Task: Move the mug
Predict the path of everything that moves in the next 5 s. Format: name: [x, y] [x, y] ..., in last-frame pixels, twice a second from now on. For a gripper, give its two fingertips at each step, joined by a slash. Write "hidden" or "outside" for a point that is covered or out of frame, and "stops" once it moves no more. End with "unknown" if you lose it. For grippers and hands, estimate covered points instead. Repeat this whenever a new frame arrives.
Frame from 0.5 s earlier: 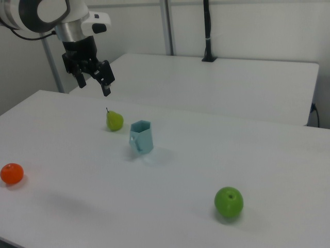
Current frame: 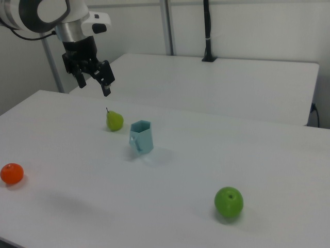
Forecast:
gripper: [107, 94]/[85, 87] [108, 97]/[86, 89] [117, 102]/[96, 95] [131, 109]/[110, 102] [139, 122]/[119, 116] [144, 137]/[125, 132] [143, 146]/[124, 142] [143, 149]/[128, 146] [141, 150]/[132, 148] stops

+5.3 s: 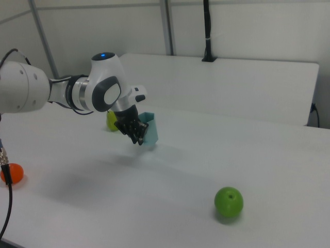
light blue mug: [146, 129] [129, 117] [111, 105] [101, 114] [99, 151] [103, 163] [107, 171] [108, 174] stops
gripper: [141, 144]/[137, 143] [135, 128]/[130, 127] [107, 104]/[101, 102] [84, 131]/[78, 129] [89, 169]/[83, 167] [95, 187]/[89, 186] [103, 189]/[97, 188] [108, 189]/[91, 185] [106, 171]/[82, 166] [87, 119]/[67, 111] [96, 100]/[74, 94]

